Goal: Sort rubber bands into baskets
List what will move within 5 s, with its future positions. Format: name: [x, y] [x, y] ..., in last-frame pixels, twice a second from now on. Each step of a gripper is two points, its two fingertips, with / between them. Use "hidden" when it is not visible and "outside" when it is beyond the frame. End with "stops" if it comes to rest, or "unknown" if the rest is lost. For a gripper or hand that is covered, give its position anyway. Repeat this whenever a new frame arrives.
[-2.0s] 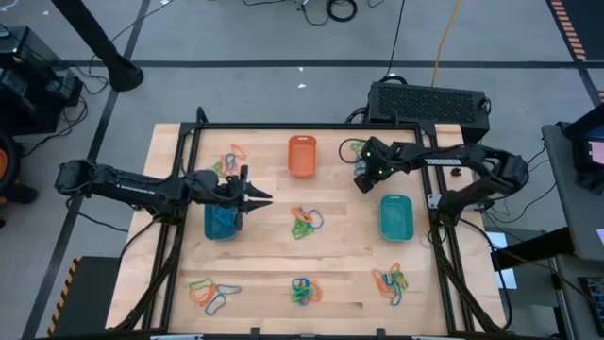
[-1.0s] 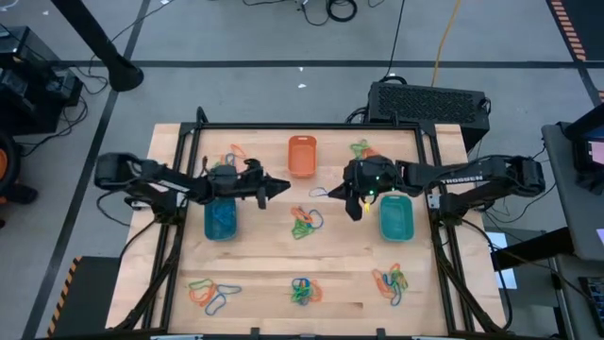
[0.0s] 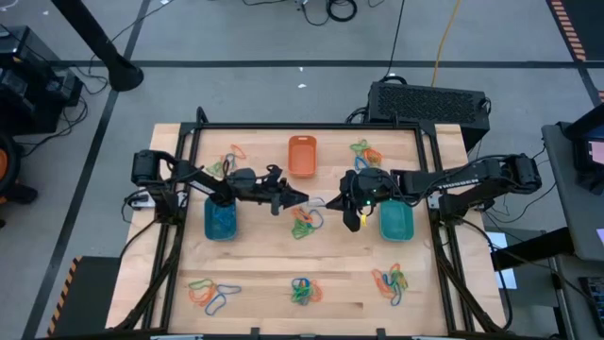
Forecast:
light blue rubber band: [316, 201] [316, 200] [312, 205] [308, 210] [286, 213] [242, 214] [221, 218] [220, 223] stops
robot's left gripper: [309, 198]/[308, 200] [309, 197]/[308, 200] [309, 197]/[308, 198] [308, 200]/[308, 200] [289, 209]/[289, 209] [227, 203]/[227, 203] [215, 207]/[215, 207] [215, 209]/[217, 211] [211, 211]/[214, 214] [223, 191]/[226, 194] [266, 194]/[268, 199]
robot's right gripper: [327, 206]/[327, 206] [325, 202]/[325, 202] [325, 201]/[325, 201] [324, 201]/[325, 199] [324, 206]/[324, 195] [325, 207]/[325, 196] [325, 207]/[326, 196] [325, 207]/[326, 196] [325, 206]/[326, 195] [325, 195]/[328, 184] [346, 160]/[352, 153]

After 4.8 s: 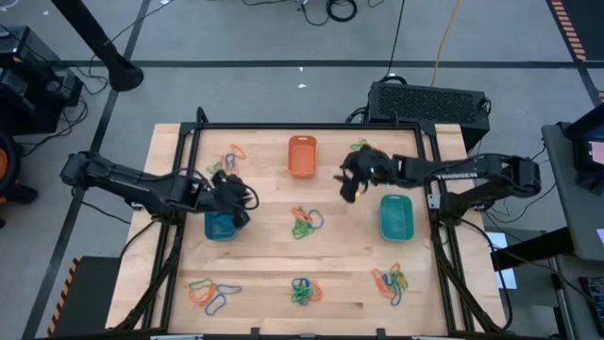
robot's left gripper: [253, 194]/[256, 198] [272, 194]/[273, 198] [273, 196]/[274, 201] [273, 197]/[273, 201] [276, 197]/[277, 202] [284, 202]/[285, 207] [284, 202]/[285, 207] [286, 202]/[287, 206] [291, 209]/[292, 215] [305, 211]/[305, 228] [309, 218]/[307, 237]
robot's right gripper: [336, 174]/[341, 165] [352, 164]/[360, 159] [352, 168]/[360, 163] [355, 162]/[355, 162] [344, 160]/[344, 160] [345, 155]/[345, 155] [359, 155]/[359, 155] [326, 175]/[327, 175] [314, 204]/[314, 204] [315, 220]/[315, 220] [310, 228]/[310, 228]

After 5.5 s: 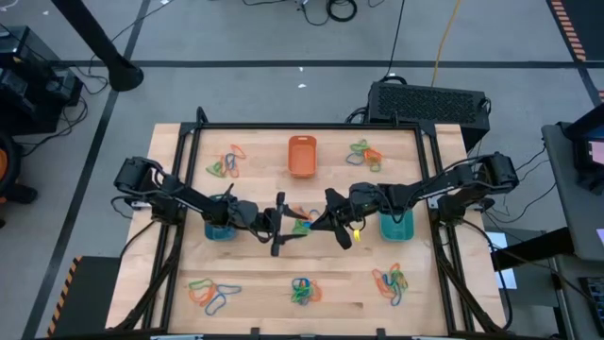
bright blue rubber band: [307, 225] [306, 225] [306, 224] [289, 221] hidden [222, 224] [221, 226] [221, 227] hidden hidden hidden
robot's left gripper: [308, 220]/[307, 236] [308, 223]/[307, 231] [307, 227]/[307, 228] [292, 220]/[292, 220] [249, 209]/[249, 209] [222, 209]/[222, 210] [225, 213]/[227, 215] [224, 214]/[229, 221] [239, 218]/[242, 226] [269, 236]/[268, 246] [294, 271]/[290, 281]

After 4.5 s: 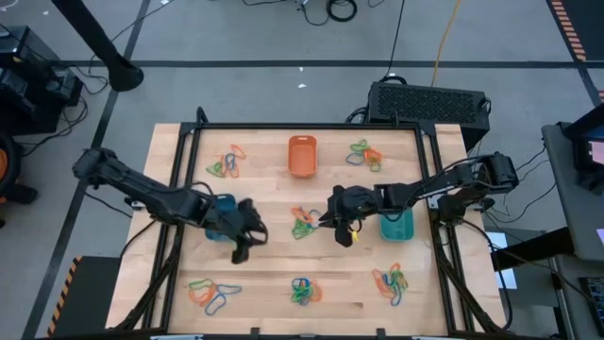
blue rubber band: [301, 283] [301, 283] [301, 283] [301, 283] [301, 283] [295, 274] [290, 265] hidden hidden hidden hidden
robot's left gripper: [269, 236]/[268, 246] [294, 271]/[290, 281] [298, 276]/[294, 285] [297, 277]/[294, 286] [295, 281]/[294, 281] [295, 269]/[295, 270] [270, 243]/[270, 243] [227, 218]/[227, 218] [215, 216]/[215, 216] [219, 209]/[219, 210] [210, 202]/[215, 209]

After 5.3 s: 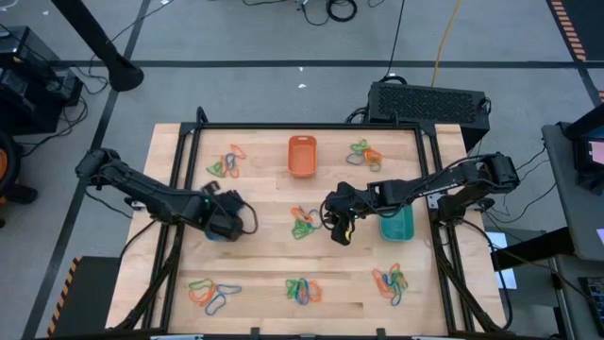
light blue rubber band: [315, 219] [315, 219] [315, 219] [315, 219] [316, 217] [316, 210] [306, 218] [306, 218] [306, 218] [307, 216] [274, 207]
robot's left gripper: [239, 203]/[243, 212] [294, 213]/[296, 224] [280, 196]/[282, 206] [283, 204]/[283, 214] [283, 210]/[283, 220] [284, 209]/[285, 219] [300, 206]/[301, 212] [307, 214]/[308, 218] [308, 216]/[308, 217] [307, 218]/[307, 218] [275, 203]/[275, 203]
robot's right gripper: [324, 219]/[324, 215] [320, 210]/[321, 207] [319, 215]/[321, 212] [317, 217]/[319, 214] [323, 215]/[323, 215] [318, 203]/[318, 203] [308, 212]/[308, 212] [309, 213]/[309, 213] [309, 215]/[309, 215] [308, 218]/[310, 213] [309, 225]/[310, 217]

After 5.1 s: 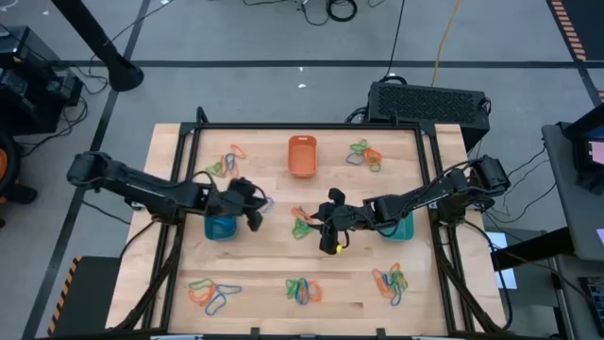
light blue rubber band: [265, 205] hidden [224, 214] [223, 216] [223, 216] hidden hidden hidden hidden hidden hidden
robot's left gripper: [266, 202]/[266, 203] [237, 207]/[237, 207] [219, 206]/[219, 206] [217, 205]/[220, 207] [214, 203]/[221, 208] [216, 196]/[224, 201] [263, 196]/[268, 205] [283, 209]/[285, 220] [283, 211]/[285, 222] [284, 215]/[286, 226] [285, 217]/[287, 228]
robot's right gripper: [309, 225]/[310, 217] [310, 224]/[311, 217] [310, 224]/[312, 217] [310, 224]/[312, 217] [310, 224]/[312, 217] [310, 224]/[312, 217] [304, 240]/[305, 233] [329, 295]/[328, 290] [381, 305]/[384, 298] [394, 308]/[397, 301] [392, 307]/[396, 301]

